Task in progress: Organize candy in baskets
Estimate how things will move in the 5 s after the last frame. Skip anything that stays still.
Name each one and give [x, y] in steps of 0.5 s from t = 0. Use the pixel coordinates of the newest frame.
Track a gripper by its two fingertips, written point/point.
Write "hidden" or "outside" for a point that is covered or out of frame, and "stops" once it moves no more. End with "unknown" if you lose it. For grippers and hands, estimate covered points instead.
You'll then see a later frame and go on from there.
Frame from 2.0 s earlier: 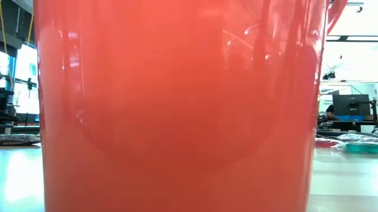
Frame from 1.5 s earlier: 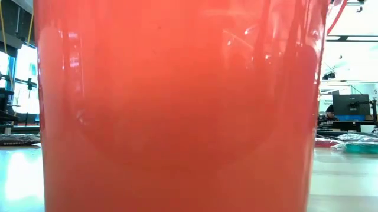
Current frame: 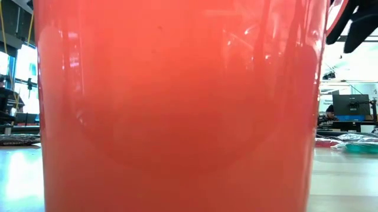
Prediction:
right gripper: [328, 44]/[346, 52] [323, 49]/[337, 57] [317, 55]/[328, 61] [314, 57]/[323, 62] [310, 57]/[319, 62] [307, 55]/[316, 61] outside outside outside outside outside

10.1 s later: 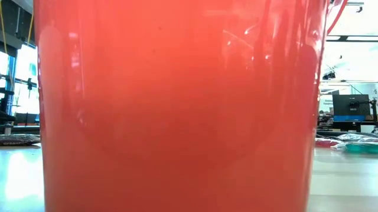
left gripper: outside outside [28, 105]/[50, 103] [26, 116]/[50, 114] [33, 132]/[53, 130] [46, 144]/[58, 141] outside outside outside outside outside
right gripper: outside outside [348, 26]/[361, 38] [352, 24]/[361, 38] [355, 22]/[363, 37] [358, 21]/[366, 35] outside outside outside outside outside

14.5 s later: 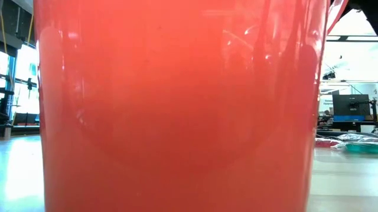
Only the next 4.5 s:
right gripper: outside [359, 42]/[373, 54] [356, 43]/[368, 55] [335, 51]/[347, 61] outside outside outside outside outside outside

